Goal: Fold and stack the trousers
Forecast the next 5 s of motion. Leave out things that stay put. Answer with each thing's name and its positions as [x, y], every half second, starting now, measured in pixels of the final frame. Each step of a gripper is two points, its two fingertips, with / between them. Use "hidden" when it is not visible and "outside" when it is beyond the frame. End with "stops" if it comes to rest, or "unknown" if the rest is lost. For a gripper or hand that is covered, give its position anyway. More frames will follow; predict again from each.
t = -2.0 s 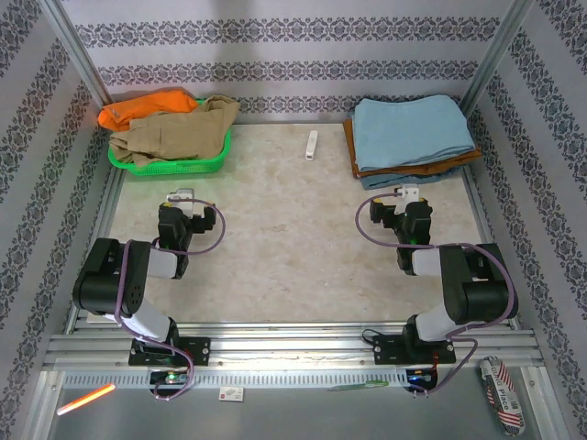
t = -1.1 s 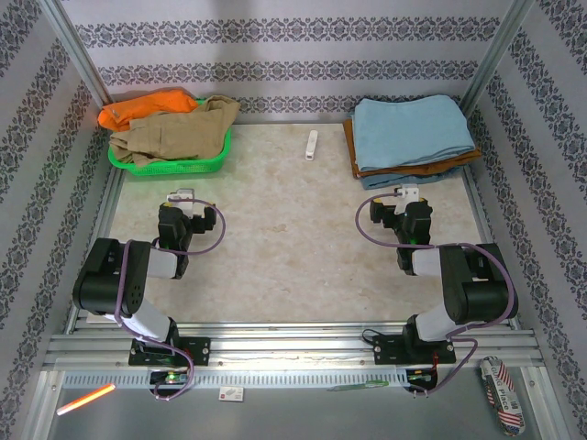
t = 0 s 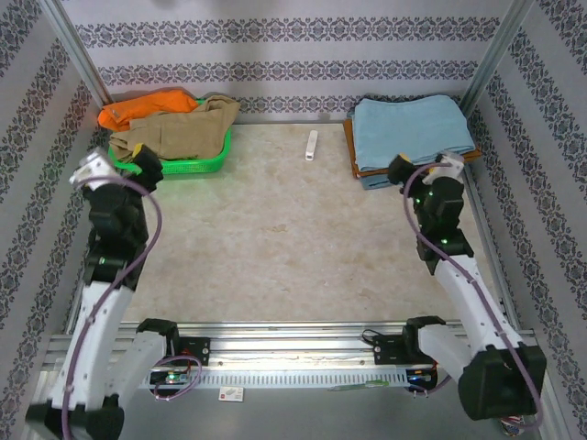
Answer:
khaki trousers: [177, 133] [177, 133] [177, 133] [177, 133] [176, 131] [175, 130] [198, 153] [221, 177] [234, 190] [237, 192] [253, 219]
robot's left gripper: [104, 169]/[139, 148] [103, 159]/[135, 135] [130, 158]/[156, 140] [135, 153]/[152, 138] [146, 142]/[147, 142] [156, 93]/[156, 93] [264, 219]/[273, 221] [226, 212]/[259, 214] [236, 191]/[267, 188] [261, 194]/[262, 194] [306, 240]/[307, 241]
robot's right gripper: [398, 156]/[427, 168] [356, 202]/[374, 210] [350, 204]/[369, 212] [346, 206]/[365, 212] stops

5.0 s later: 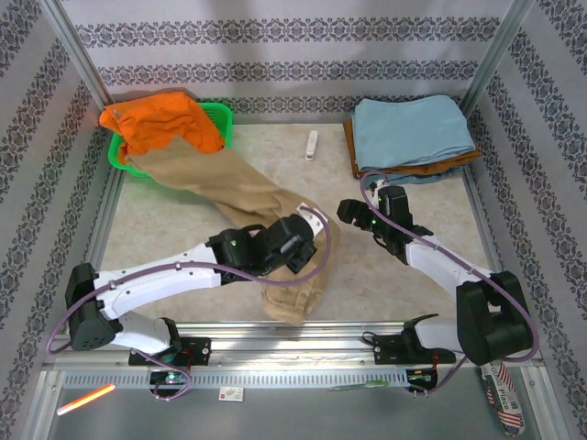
khaki trousers: [252, 217] [260, 241] [260, 241] [260, 241] [261, 242] [267, 245] [280, 248] [293, 252] stops
robot's left gripper: [306, 236]/[307, 237] [253, 228]/[286, 242] [145, 201]/[171, 179] [168, 196]/[181, 183] [176, 188]/[176, 188] [287, 137]/[287, 137] [406, 204]/[423, 210] [195, 168]/[223, 152] [162, 207]/[183, 190] [173, 187]/[189, 177] [184, 187]/[184, 187]
robot's right gripper: [342, 206]/[362, 212] [344, 203]/[365, 210] [344, 203]/[365, 210] [344, 204]/[365, 211] [345, 204]/[366, 210] [362, 199]/[383, 208] [439, 199]/[457, 221] [387, 202]/[408, 216] [370, 204]/[392, 216] stops

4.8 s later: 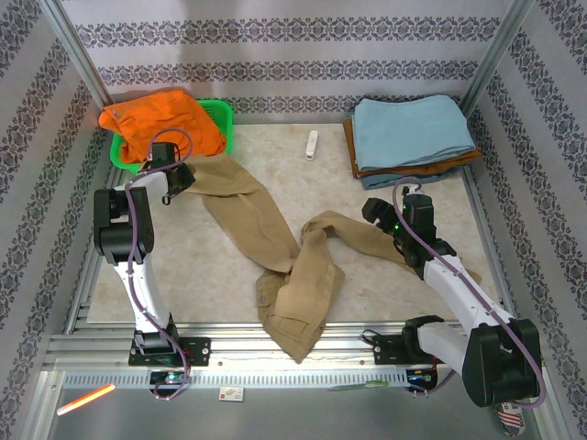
khaki trousers: [297, 253] [297, 253] [297, 253] [313, 255] [326, 254] [327, 254] [325, 253] [304, 234] [286, 225] [279, 225] [277, 225]
robot's left gripper: [184, 182]/[185, 181] [194, 194]/[194, 194] [205, 200]/[207, 199] [242, 166]/[242, 166] [303, 160]/[313, 162] [233, 224]/[261, 223] [264, 283]/[273, 284] [207, 218]/[208, 218] [158, 224]/[160, 223] [161, 243]/[187, 221] [186, 288]/[206, 270]
robot's right gripper: [369, 204]/[391, 215] [370, 203]/[392, 214] [371, 202]/[393, 214] [372, 202]/[394, 213] [377, 204]/[399, 216] [371, 206]/[393, 217] [368, 209]/[390, 220] [369, 211]/[392, 222] [370, 213]/[392, 224] [360, 233]/[380, 247] [357, 249]/[375, 267]

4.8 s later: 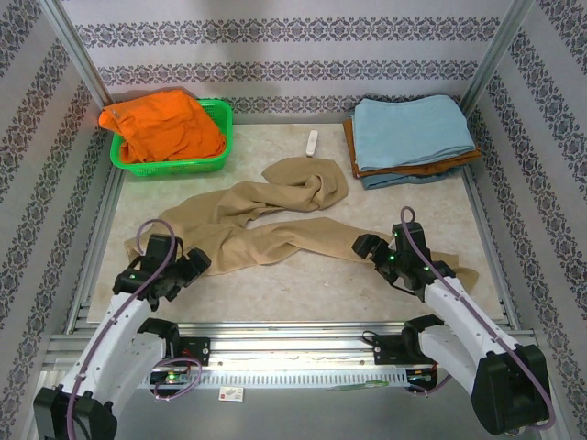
khaki trousers: [277, 225] [277, 225] [281, 222] [288, 215] [286, 210] [286, 211] [285, 212] [285, 213] [281, 217] [263, 234] [253, 244]
robot's left gripper: [181, 282]/[204, 262] [193, 272]/[196, 269] [185, 239]/[185, 239] [196, 195]/[196, 195] [205, 166]/[232, 155] [159, 229]/[184, 214] [161, 194]/[182, 183] [173, 198]/[174, 198] [155, 219]/[156, 218] [134, 270]/[150, 253] [200, 263]/[214, 252]
robot's right gripper: [356, 246]/[374, 262] [366, 259]/[375, 269] [378, 235]/[378, 235] [375, 223]/[375, 223] [375, 221]/[375, 221] [369, 219]/[372, 221] [367, 223]/[372, 227] [368, 222]/[372, 226] [364, 223]/[369, 226] [357, 218]/[369, 227] [387, 231]/[398, 244]

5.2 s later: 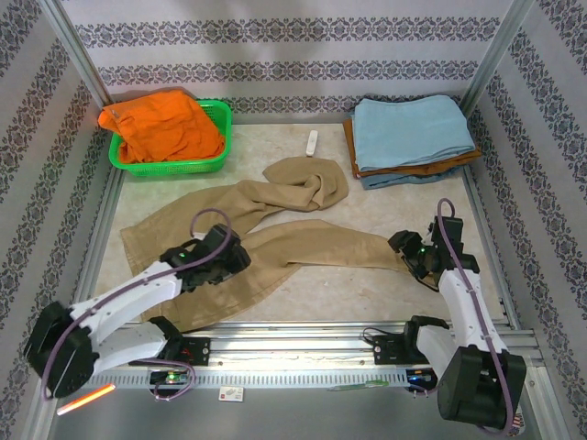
khaki trousers: [253, 244] [253, 244] [254, 243] [265, 240] [258, 238] [257, 238] [254, 241] [247, 245] [247, 245] [247, 242] [257, 245]
robot's left gripper: [228, 269]/[243, 260] [219, 285]/[234, 273] [211, 283]/[221, 274] [207, 281]/[218, 274] [215, 275]/[225, 267] [198, 277]/[210, 265] [167, 261]/[176, 247] [149, 265]/[156, 246] [163, 249]/[175, 227] [183, 248]/[196, 229] [191, 251]/[206, 233]
robot's right gripper: [392, 243]/[403, 257] [388, 260]/[400, 275] [400, 244]/[400, 244] [400, 209]/[400, 209] [402, 152]/[402, 152] [380, 249]/[392, 257] [395, 225]/[410, 239] [404, 230]/[416, 244] [396, 240]/[398, 242] [431, 221]/[431, 221] [424, 237]/[438, 253]

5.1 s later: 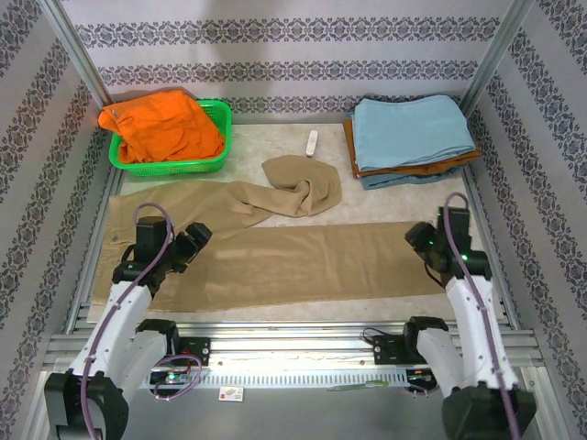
khaki trousers: [260, 246] [260, 246] [257, 252] [258, 255] [258, 255] [258, 253] [276, 253] [285, 256] [282, 257] [272, 261] [254, 264]
robot's left gripper: [194, 251]/[209, 233] [238, 260]/[257, 250] [229, 271]/[247, 260] [220, 265]/[241, 253] [211, 246]/[232, 233] [206, 244]/[228, 230] [204, 233]/[226, 220] [202, 236]/[224, 222] [209, 218]/[228, 204] [203, 223]/[219, 208] [170, 245]/[182, 225]
robot's right gripper: [414, 235]/[426, 248] [351, 241]/[352, 241] [361, 256]/[361, 256] [365, 248]/[370, 251] [335, 193]/[346, 198] [337, 192]/[337, 192] [386, 165]/[386, 165] [371, 228]/[371, 228] [355, 279]/[368, 283] [387, 235]/[404, 245] [343, 228]/[362, 233]

